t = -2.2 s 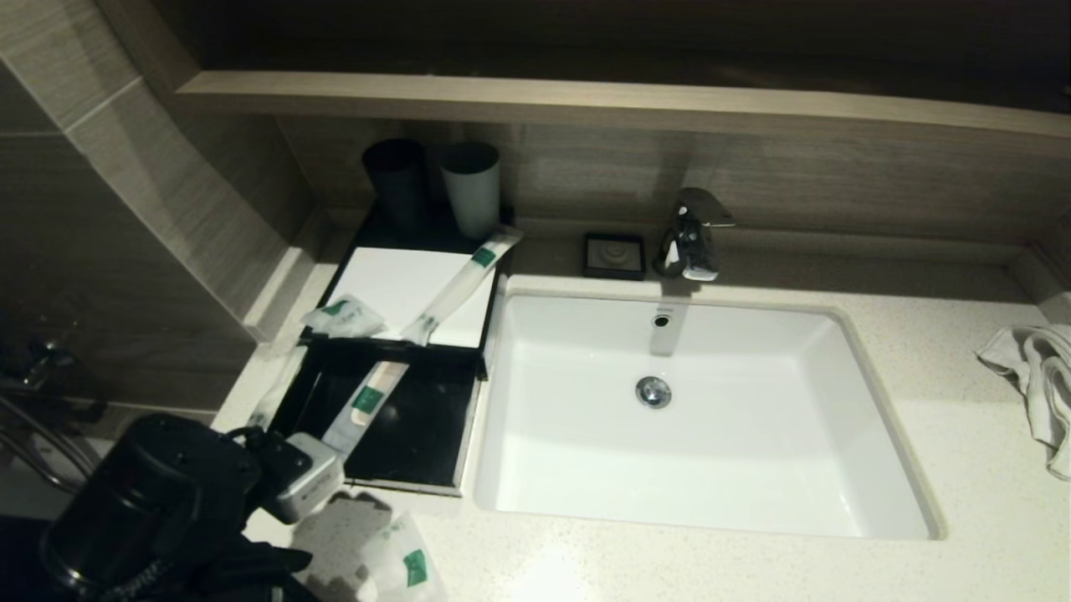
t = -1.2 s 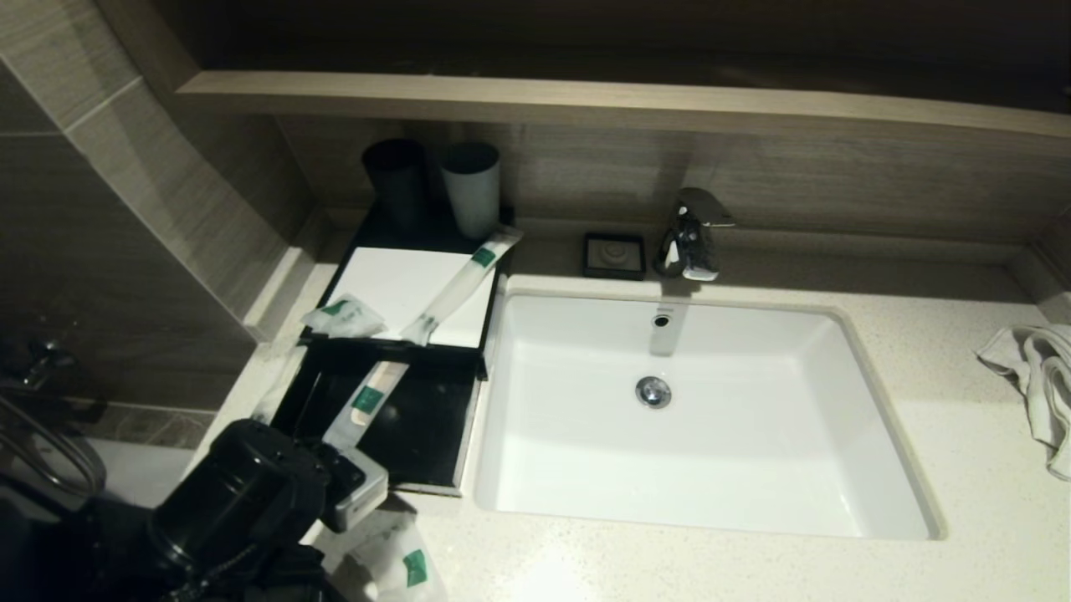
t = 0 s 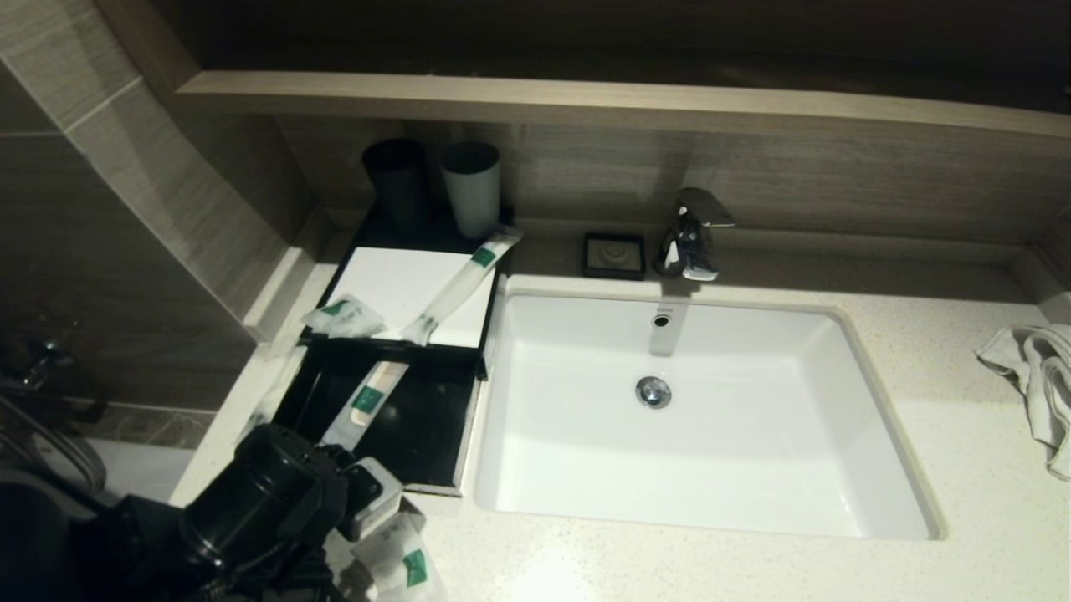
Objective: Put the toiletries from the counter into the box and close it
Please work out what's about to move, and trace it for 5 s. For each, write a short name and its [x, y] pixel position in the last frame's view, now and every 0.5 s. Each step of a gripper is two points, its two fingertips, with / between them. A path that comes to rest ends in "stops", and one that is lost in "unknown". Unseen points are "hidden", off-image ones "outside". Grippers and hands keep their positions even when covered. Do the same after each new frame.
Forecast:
small white packet with green label: [403, 565] [403, 565] [403, 565] [403, 565] [404, 565] [404, 564] [391, 562] [368, 560] [346, 557] [359, 518] [386, 465]
robot's left gripper: [319, 548]/outside [322, 544]/outside [331, 564]/outside [336, 562]/outside [337, 562]/outside [337, 562]/outside [349, 568]/outside [382, 584]/[384, 586] [342, 589]/[344, 590] [339, 534]/[342, 535] [395, 456]/[397, 457]

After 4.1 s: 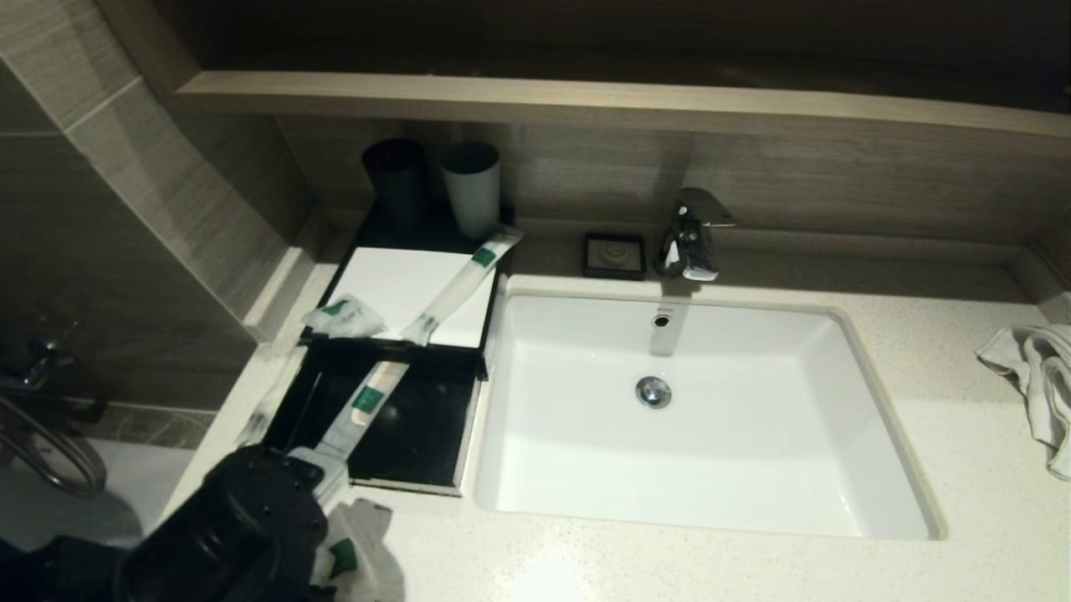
small white packet with green label: [340, 557] [367, 504] [393, 451] [419, 401] [423, 394] [427, 387] hidden hidden [430, 375] stops
robot's left gripper: [326, 588]/[329, 589] [356, 509]/[359, 510] [401, 448]/[403, 448] [419, 430]/[422, 430] [422, 424]/[424, 424] [420, 419]/[423, 420] [430, 421]/[432, 421] [441, 406]/[443, 406] [445, 386]/[447, 386] stops

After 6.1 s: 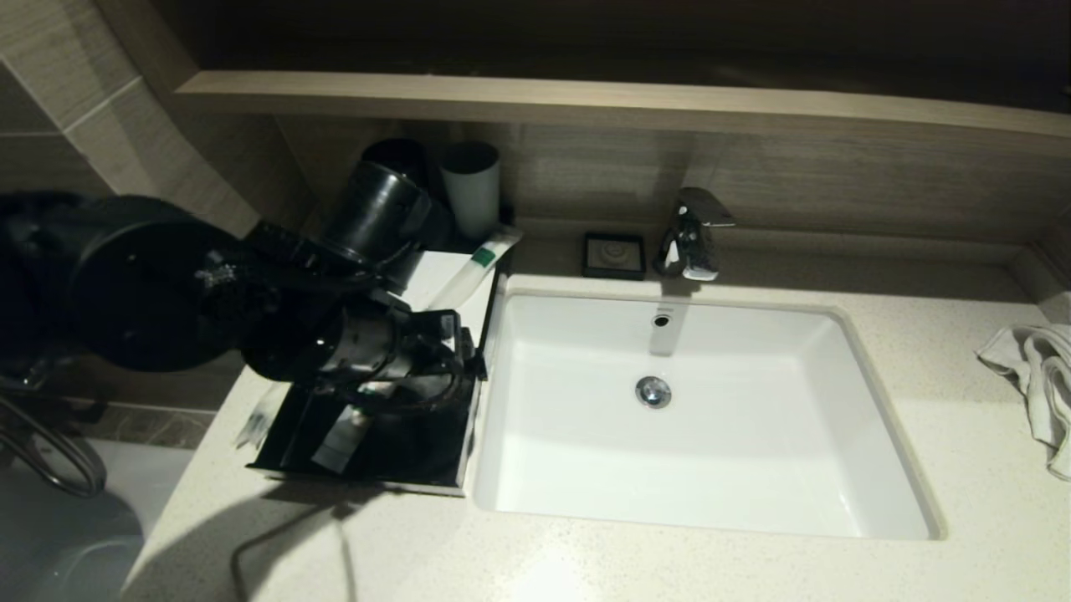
small white packet with green label: hidden hidden [343, 318] [343, 318] [343, 318] [346, 319] [351, 319] [353, 319] [352, 338] [350, 366] [348, 394]
robot's left gripper: [386, 352]/[471, 348] [385, 323]/[412, 321] [339, 291]/[342, 290] [312, 297]/[348, 293] [291, 301]/[365, 293] [291, 314]/[377, 306] [303, 319]/[371, 312] [335, 318]/[337, 318] [329, 312]/[331, 312] [321, 351]/[323, 351] [344, 423]/[346, 423]

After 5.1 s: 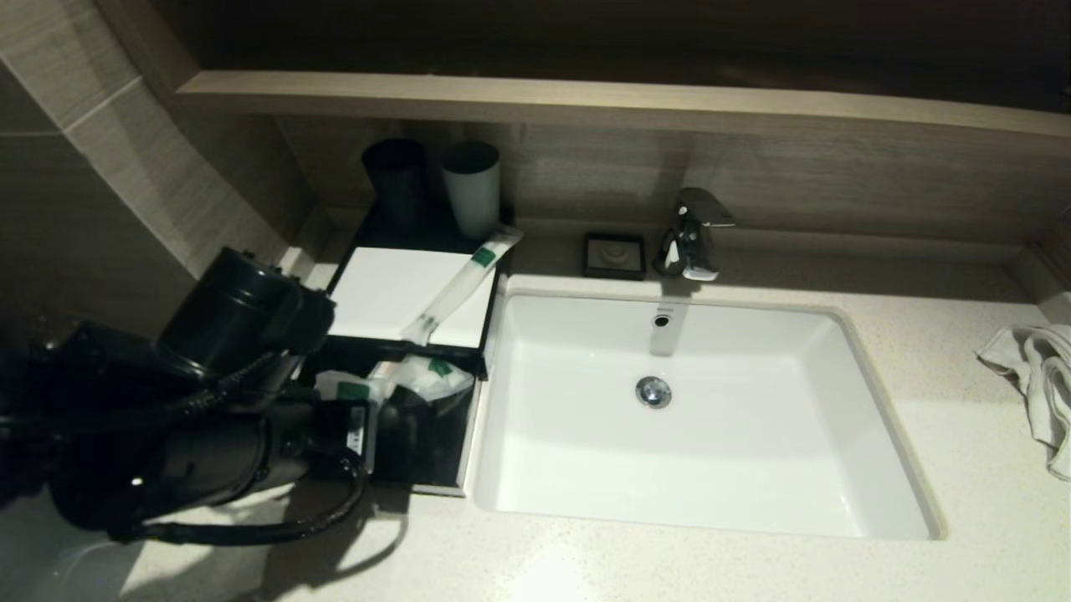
small white packet with green label: [348, 398] [365, 403] [382, 408] [393, 411] hidden hidden hidden hidden [402, 423] stops
robot's left gripper: [350, 428]/[352, 428] [384, 443]/[387, 443] [396, 438]/[398, 438] [397, 438]/[400, 437] [405, 438]/[408, 438] [409, 441]/[411, 440] [384, 441]/[439, 429] [363, 406]/[445, 387] [400, 360]/[403, 359] [394, 333]/[396, 333] [414, 306]/[416, 307]

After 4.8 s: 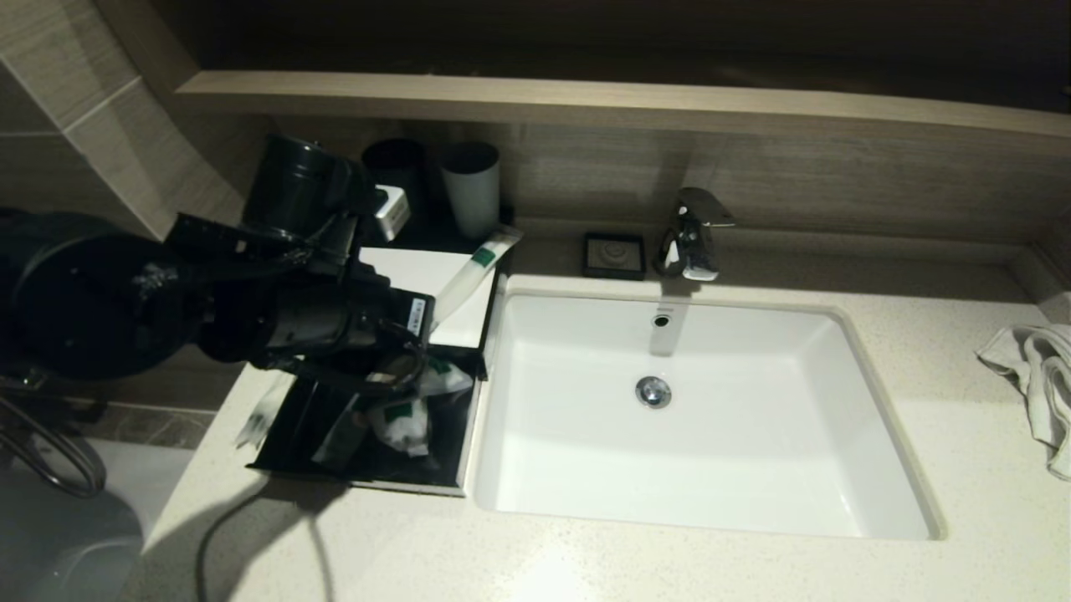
robot's left gripper: [410, 312]/[412, 312] [417, 298]/[419, 299] [409, 289]/[438, 297] [397, 295]/[458, 315] [394, 300]/[466, 325] [397, 304]/[471, 332] [400, 302]/[475, 331] [400, 304]/[475, 334] [402, 305]/[476, 336] [413, 310]/[463, 331] [435, 317]/[437, 318]

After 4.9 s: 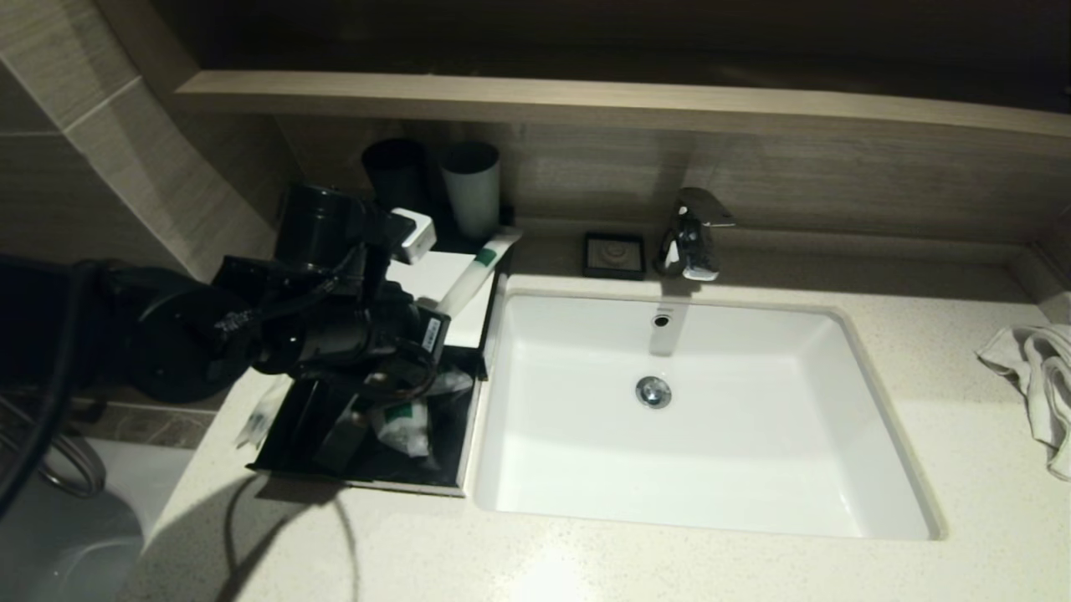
long wrapped toothbrush: [464, 286] [459, 284] [412, 280] [333, 312] [282, 367] [239, 427] [238, 456] [269, 439] [302, 421] [318, 406] [323, 398]
robot's left gripper: [436, 317]/[438, 318] [429, 314]/[431, 315] [380, 310]/[382, 311] [292, 339]/[295, 340] [212, 405]/[214, 405] [162, 493]/[165, 493] [159, 528]/[162, 529] [206, 501]/[209, 501] [250, 474]/[252, 474] [276, 453]/[279, 453] [290, 429]/[293, 429]

